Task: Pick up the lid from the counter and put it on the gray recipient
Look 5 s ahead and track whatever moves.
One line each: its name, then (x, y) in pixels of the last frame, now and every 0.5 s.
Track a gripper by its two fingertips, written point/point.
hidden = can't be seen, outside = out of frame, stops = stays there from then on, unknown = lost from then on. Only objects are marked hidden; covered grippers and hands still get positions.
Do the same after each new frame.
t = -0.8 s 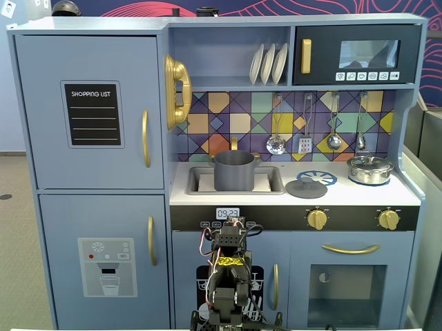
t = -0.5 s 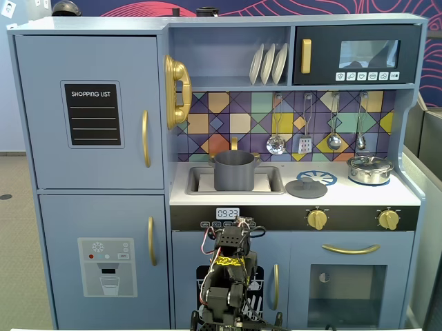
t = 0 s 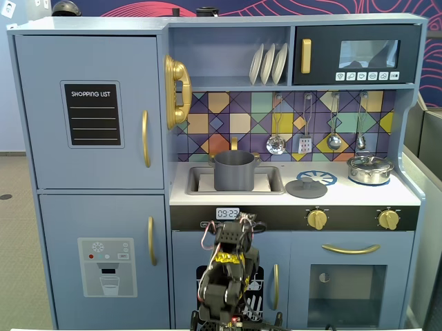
gray pot lid: (306, 188) (306, 188) (306, 188) (306, 188) (306, 188) (308, 188) (309, 188) (296, 180) (274, 165) (253, 151) (242, 148)
black robot gripper: (249, 251)/(253, 251) (262, 208)/(276, 206) (275, 200)/(290, 199) (288, 192)/(304, 192) (299, 185)/(315, 186) (302, 184)/(314, 185) (306, 182)/(314, 183) (294, 174)/(300, 174) (272, 160)/(278, 160) (249, 146)/(255, 146) (238, 143)/(245, 143)

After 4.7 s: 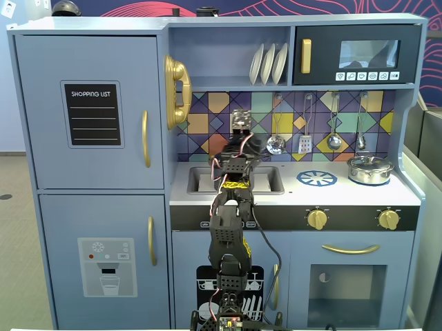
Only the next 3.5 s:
gray pot lid: (244, 146) (241, 149) (237, 153) (235, 157) stops
black robot gripper: (240, 141)/(247, 141) (237, 144)/(244, 144) (234, 148)/(241, 148) (230, 151)/(238, 151) (224, 164)/(239, 164) (228, 221)/(237, 221) (229, 259)/(234, 259) (231, 259)/(235, 259)

